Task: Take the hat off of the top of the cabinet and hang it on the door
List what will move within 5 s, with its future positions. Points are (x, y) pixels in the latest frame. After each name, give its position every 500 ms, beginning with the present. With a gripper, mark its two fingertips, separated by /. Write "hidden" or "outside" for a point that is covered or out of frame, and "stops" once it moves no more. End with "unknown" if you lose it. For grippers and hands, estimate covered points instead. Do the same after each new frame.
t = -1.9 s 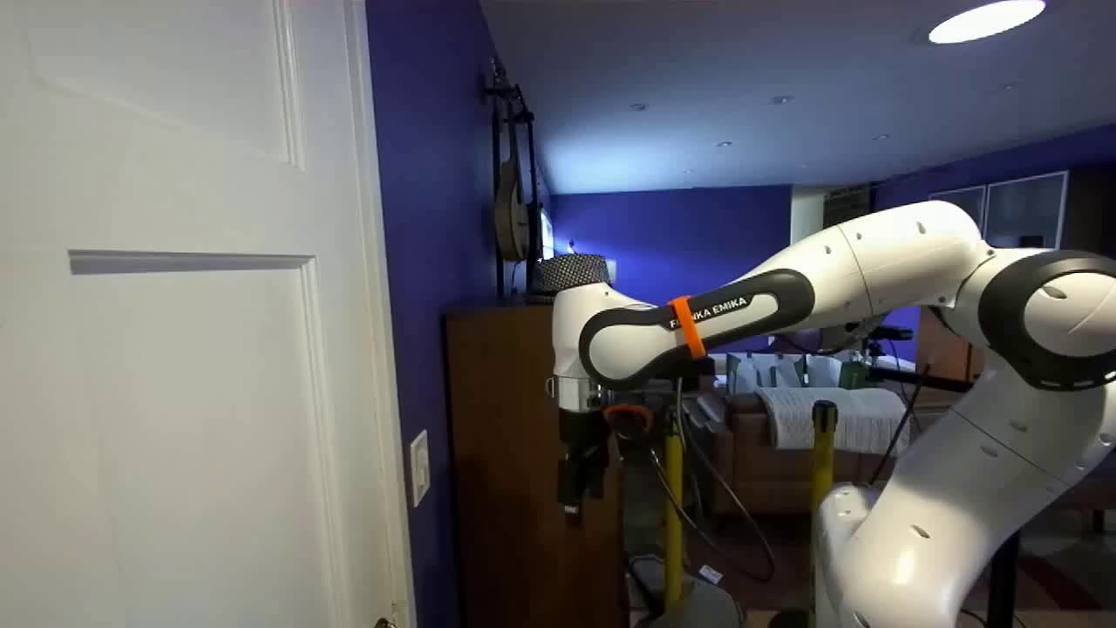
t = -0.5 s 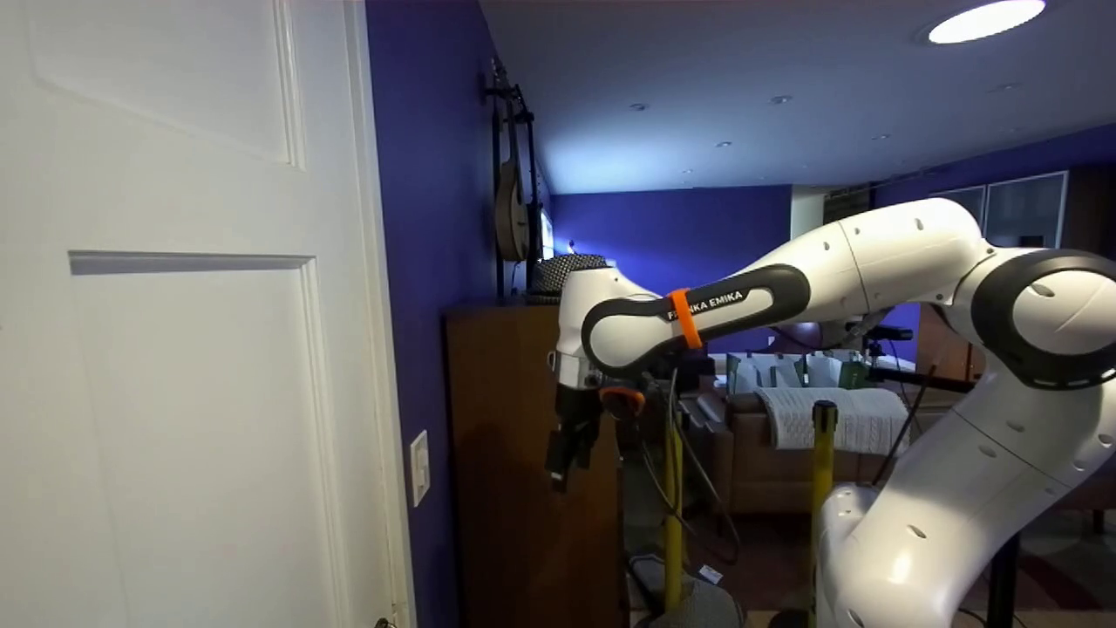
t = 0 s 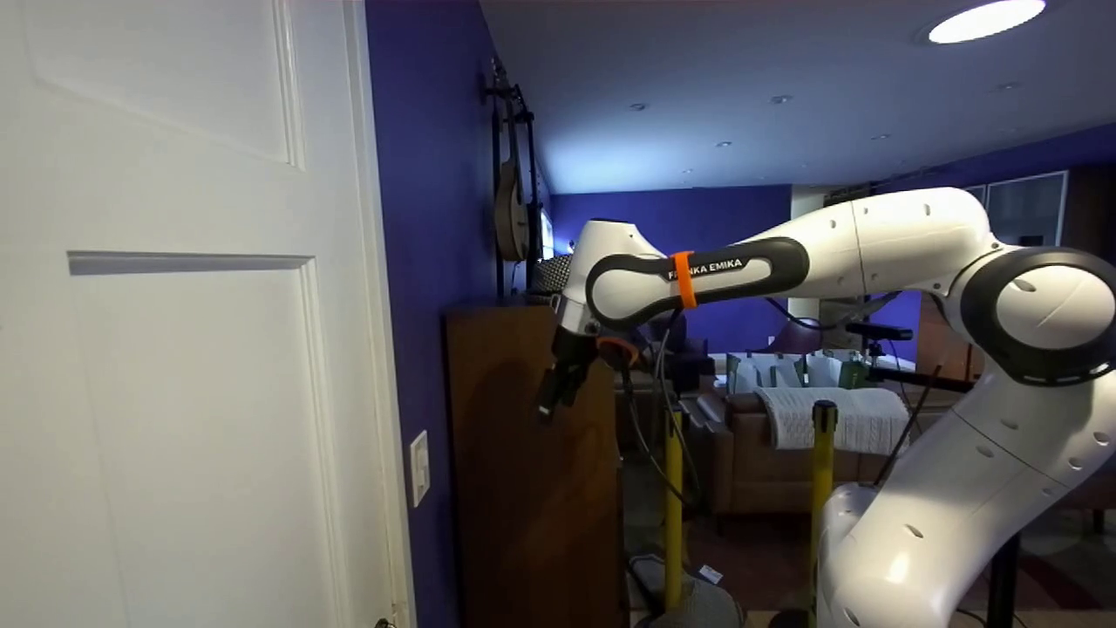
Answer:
gripper: (567, 405)/(545, 422) (562, 391)/(539, 408) (554, 298)/(540, 313) (542, 263)/(531, 278) (552, 257)/(538, 271) (576, 241)/(559, 255) (568, 248)/(556, 263) (572, 254)/(561, 267) (568, 262)/(563, 266) (565, 262)/(565, 263) (567, 249)/(566, 249)

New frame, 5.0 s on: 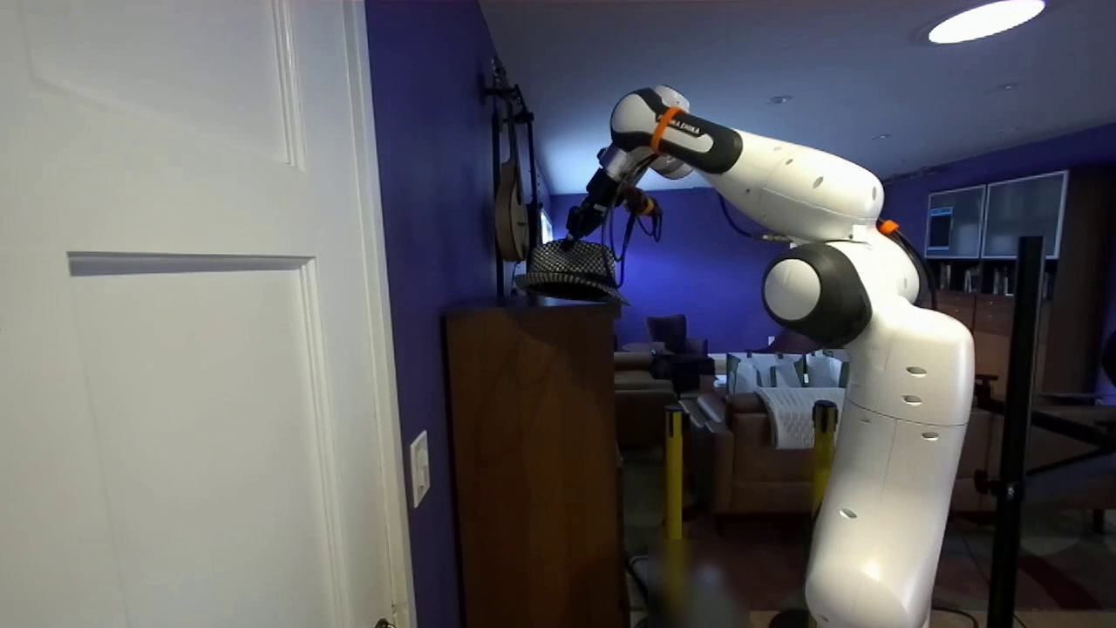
black-and-white checkered hat: (570, 272) (569, 274) (561, 283) (560, 304) (571, 351) (567, 384) (563, 392) (558, 446) (527, 511) (515, 526) (513, 534)
gripper: (567, 249)/(566, 249) (567, 252)/(566, 251) (559, 257)/(559, 256) (547, 277)/(546, 277) (564, 317)/(562, 317) (550, 363)/(548, 363) (552, 361)/(550, 361) (547, 410)/(545, 410) (527, 468)/(525, 467) (517, 480)/(515, 479) (517, 480)/(515, 479)

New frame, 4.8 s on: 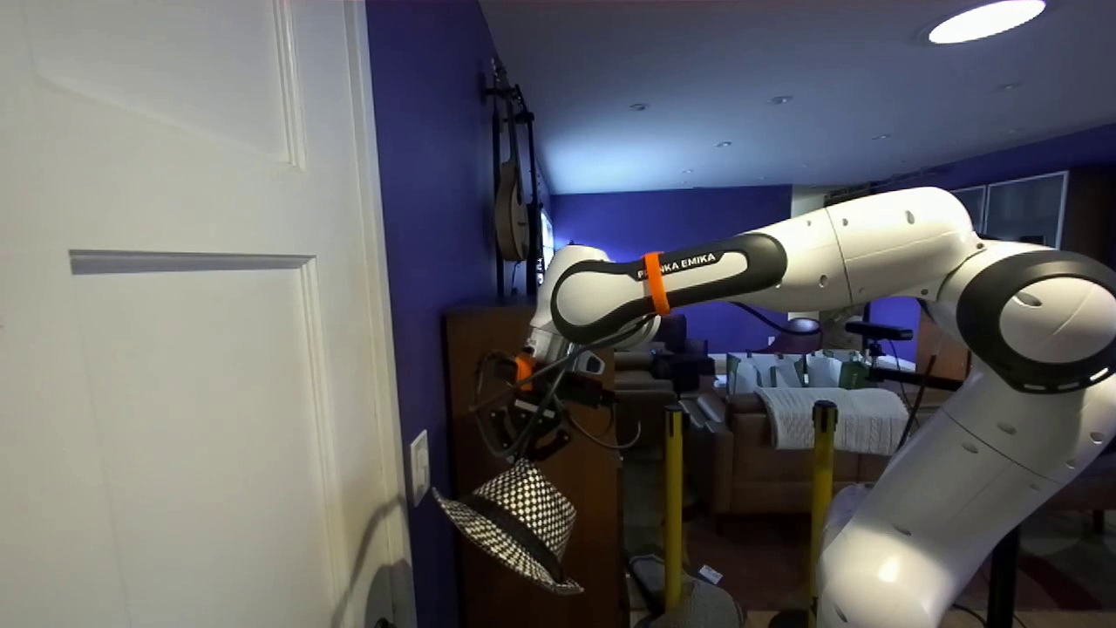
black-and-white checkered hat: (516, 525) (508, 547) (495, 575) (466, 624) hidden hidden hidden hidden hidden hidden hidden
gripper: (517, 480)/(515, 479) (517, 480)/(515, 479) (501, 522)/(499, 521) (465, 601)/(461, 599) outside outside outside outside outside outside outside

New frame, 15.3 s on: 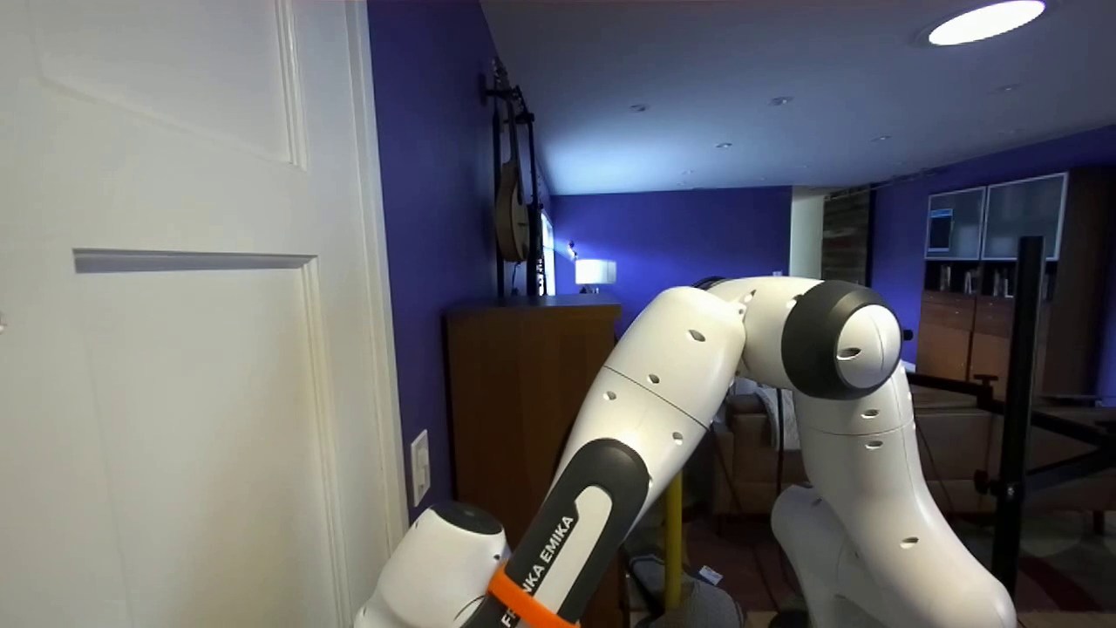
gripper: outside outside outside outside outside outside outside outside (540, 591)/(468, 620) (559, 530)/(498, 557) (559, 517)/(502, 543)

